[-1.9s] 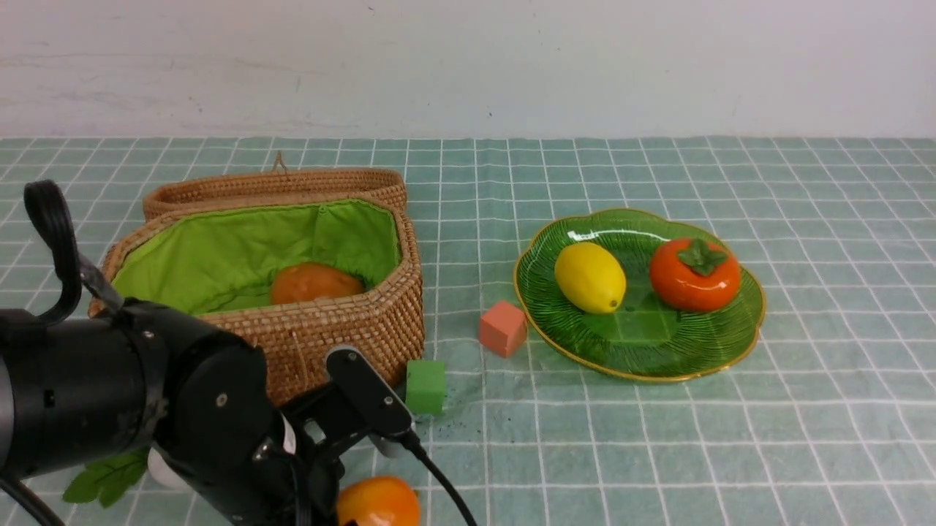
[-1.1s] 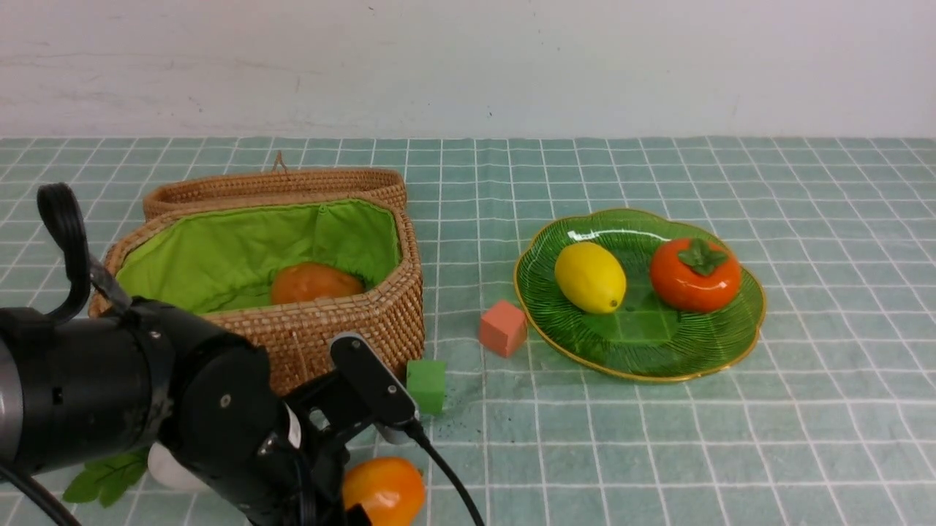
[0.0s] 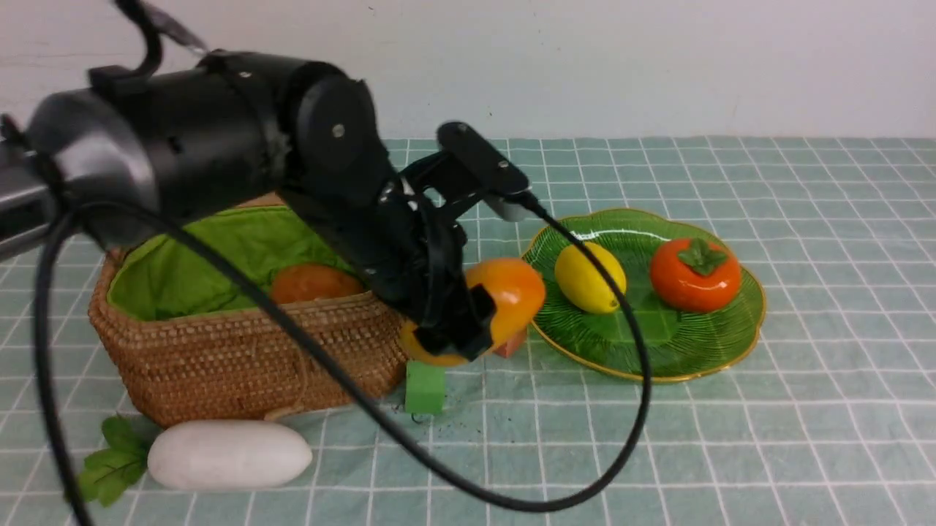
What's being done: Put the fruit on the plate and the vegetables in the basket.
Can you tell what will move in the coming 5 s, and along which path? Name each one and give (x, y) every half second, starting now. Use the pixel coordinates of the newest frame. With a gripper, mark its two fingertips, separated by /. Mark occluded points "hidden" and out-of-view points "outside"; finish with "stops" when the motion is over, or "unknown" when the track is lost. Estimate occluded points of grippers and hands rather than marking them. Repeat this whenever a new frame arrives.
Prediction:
orange mango: (475, 310) (592, 314) (610, 317) (620, 323) (630, 330) (638, 335) stops
white radish with green leaves: (208, 456) (208, 456) (208, 456) (208, 456) (208, 456) (208, 456) (208, 456) (208, 456) (208, 456) (207, 464) (206, 483)
robot's left gripper: (447, 304)/(483, 349) (566, 304)/(599, 344) (583, 305)/(621, 348) (573, 250)/(626, 302) (377, 205)/(427, 257) (211, 467)/(263, 516) (200, 388)/(225, 453) (238, 399)/(244, 469) (213, 417)/(221, 480) (224, 429)/(229, 490) (228, 450)/(237, 500)

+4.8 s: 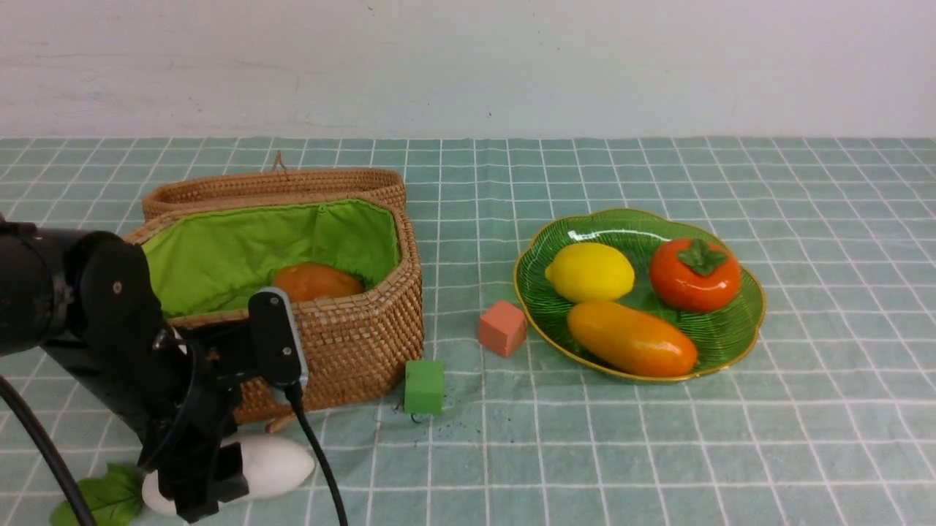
white radish with green leaves: (205, 476) (207, 494) (208, 500) (204, 492) (188, 449) (195, 365) (208, 272) (221, 222) (233, 238) (245, 254) (252, 263)
robot's left gripper: (229, 443)/(237, 496) (219, 450)/(239, 521) (224, 484)/outside (220, 475)/outside (194, 425)/(215, 489) (183, 275)/(220, 334) (213, 162)/(247, 213) (239, 185)/(268, 233) (242, 187)/(283, 242) (247, 202)/(283, 247) (143, 117)/(143, 117)

